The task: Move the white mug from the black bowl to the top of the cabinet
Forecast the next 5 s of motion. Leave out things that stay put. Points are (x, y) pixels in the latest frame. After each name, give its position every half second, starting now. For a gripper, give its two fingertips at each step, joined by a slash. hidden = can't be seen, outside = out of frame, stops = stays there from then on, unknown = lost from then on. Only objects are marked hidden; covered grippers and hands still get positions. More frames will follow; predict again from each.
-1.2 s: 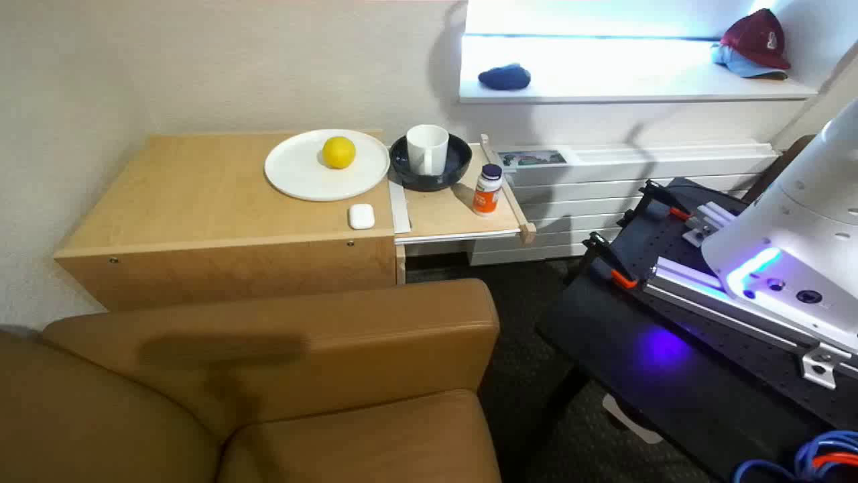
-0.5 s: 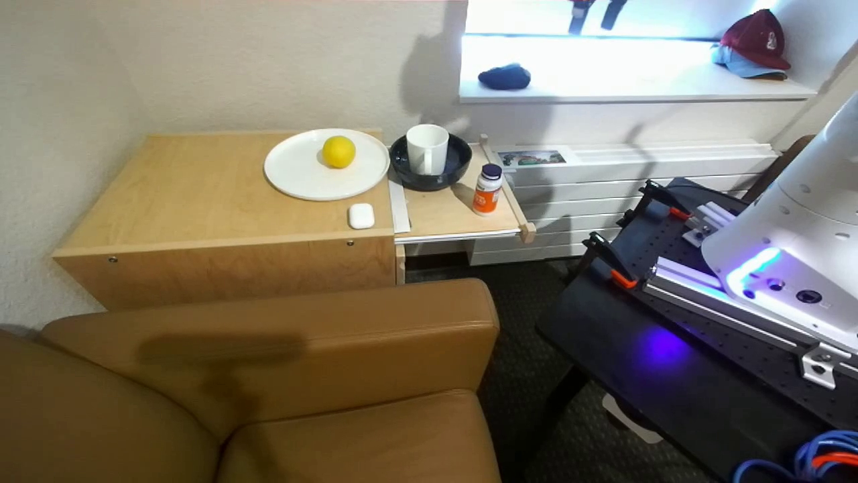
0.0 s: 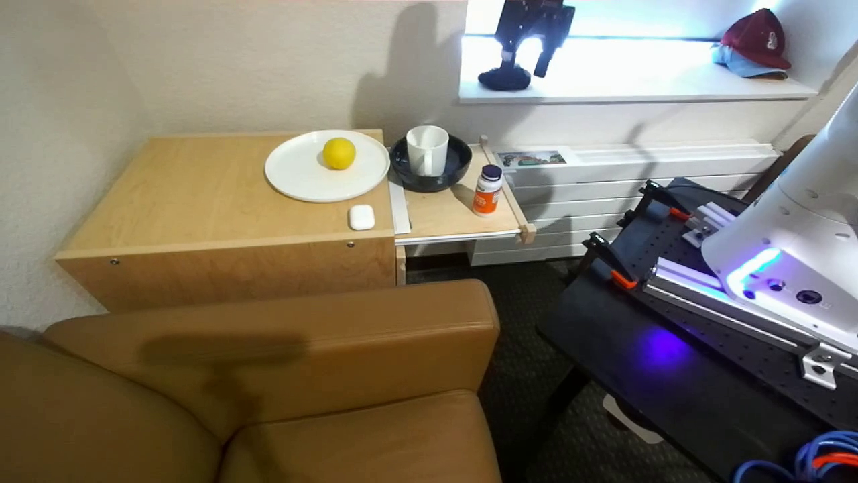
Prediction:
white mug: (426, 150) (426, 150) (426, 150) (426, 150) (426, 150) (426, 150) (426, 150) (428, 149) (425, 137) (423, 110) (422, 82)
gripper: (536, 74)/(506, 75) (506, 98)/(467, 98) (489, 125)/(450, 125) (484, 132)/(446, 128) (467, 144)/(430, 137) (468, 148)/(432, 142) (460, 152)/(436, 147) (448, 153)/(444, 152) (443, 142)/(441, 141) (454, 91)/(451, 90) (443, 79)/(441, 79)

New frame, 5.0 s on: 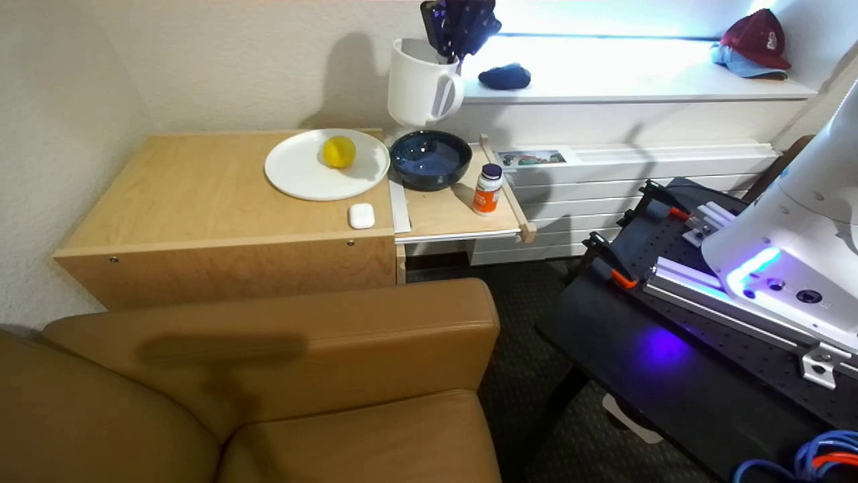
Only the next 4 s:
white mug: (422, 82) (388, 111) (354, 139) (316, 159) (269, 160) (257, 172) (259, 184) (264, 191) (265, 192)
gripper: (443, 79)/(441, 79) (401, 120)/(399, 121) (368, 131)/(366, 132) (337, 150)/(334, 150) (301, 153)/(298, 154) (290, 171)/(287, 171) (285, 184)/(282, 183) (294, 191)/(291, 190) (298, 187)/(271, 184)

